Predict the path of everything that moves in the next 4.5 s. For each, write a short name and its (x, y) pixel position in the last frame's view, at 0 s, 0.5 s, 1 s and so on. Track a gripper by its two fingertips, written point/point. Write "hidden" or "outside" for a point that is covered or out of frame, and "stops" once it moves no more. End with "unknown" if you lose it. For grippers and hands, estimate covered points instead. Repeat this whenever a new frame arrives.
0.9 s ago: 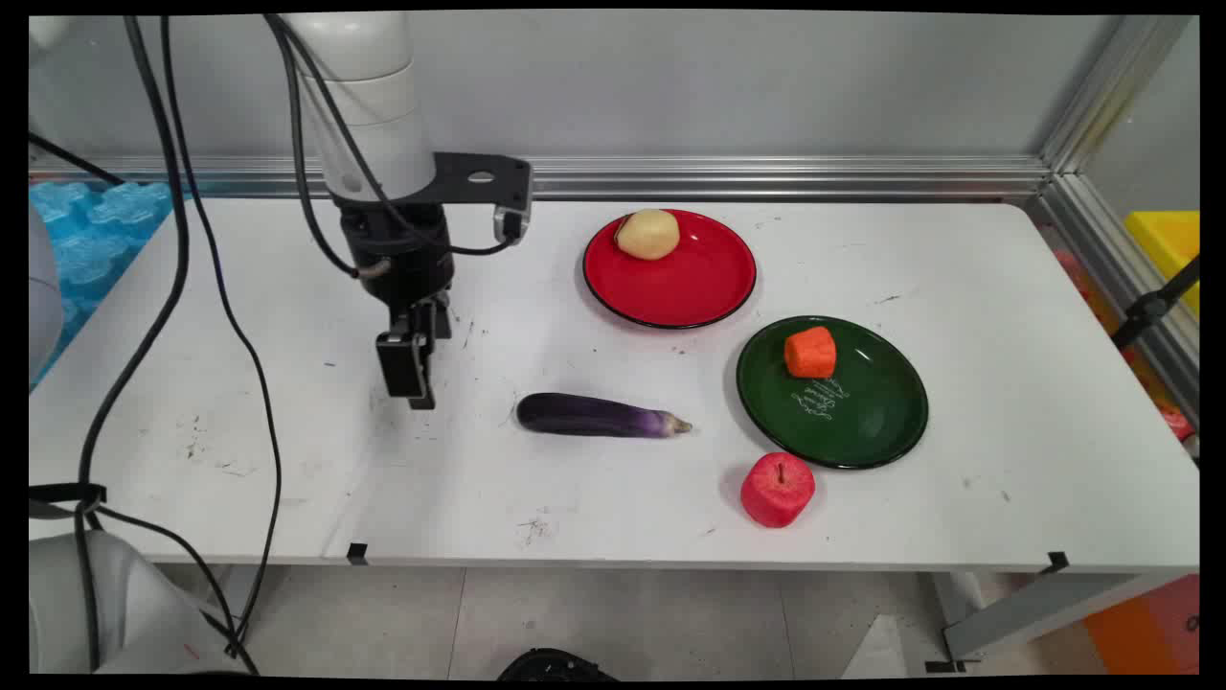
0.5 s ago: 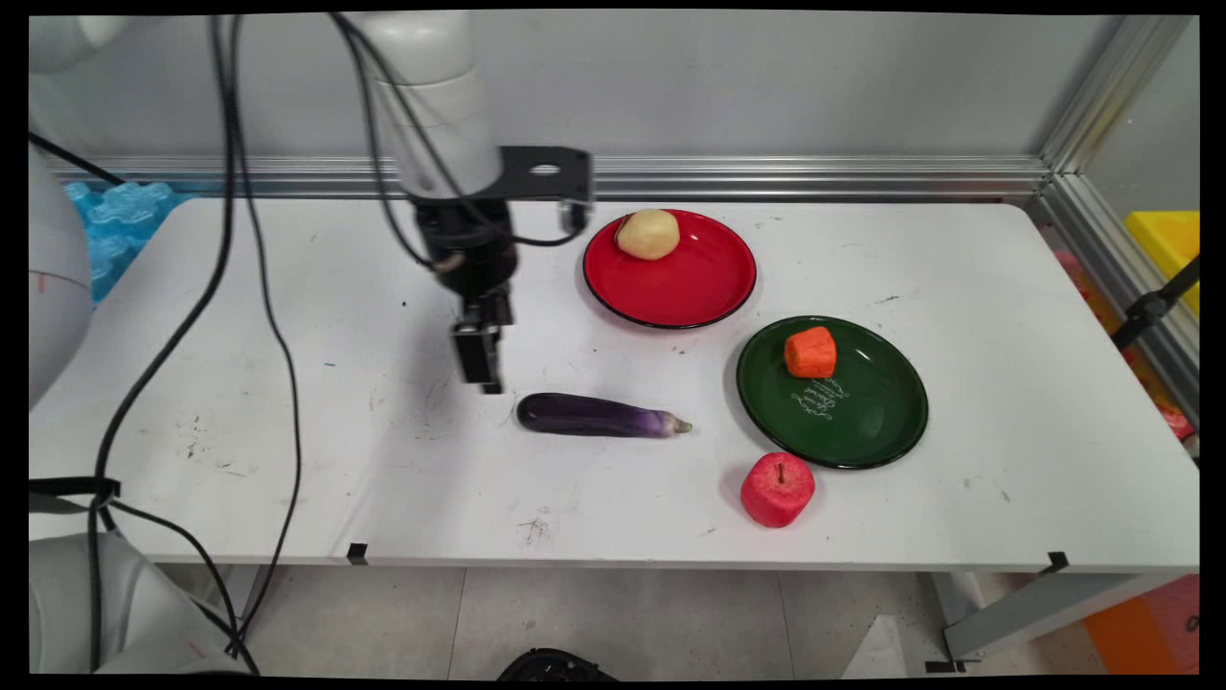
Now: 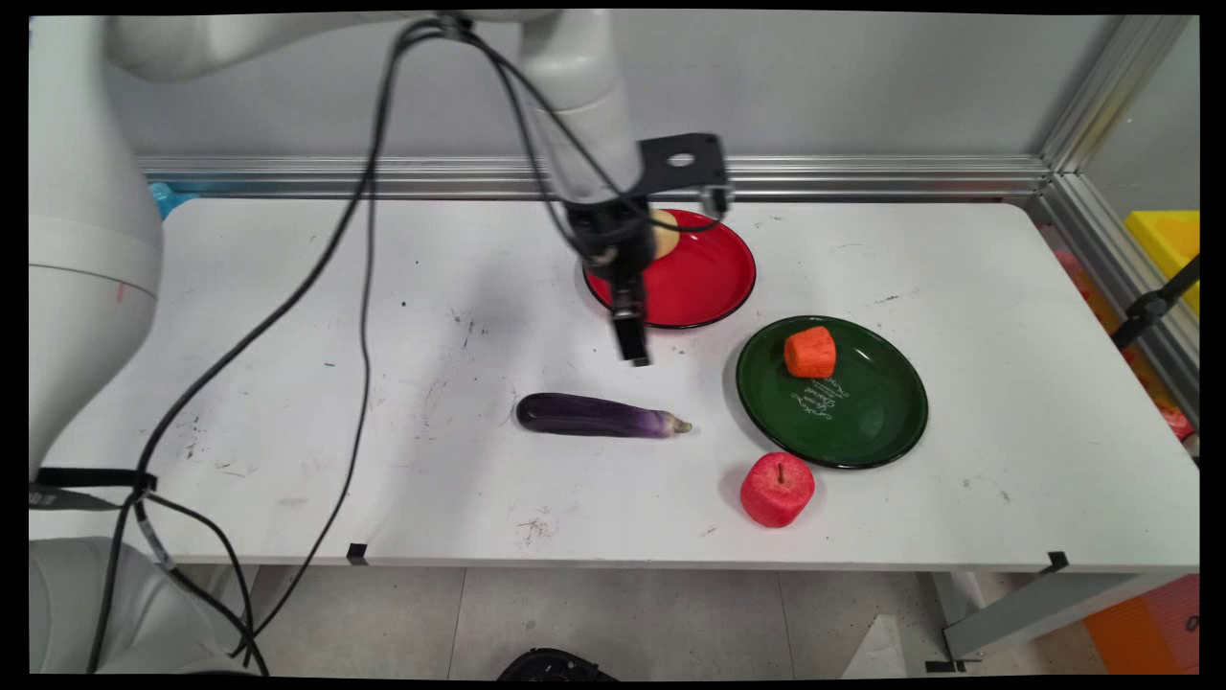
orange carrot piece: (810, 353) (810, 353) (810, 353) (810, 353) (811, 354) (803, 345) (766, 327) (678, 327) (608, 335) (594, 341)
black robot gripper: (640, 362)/(634, 303) (748, 353)/(733, 294) (802, 361)/(785, 303) (813, 372)/(796, 317) (815, 376)/(802, 332) (806, 364)/(796, 330) (771, 345)/(762, 311) (683, 344)/(678, 311) (612, 353)/(611, 319) (596, 360)/(598, 326)

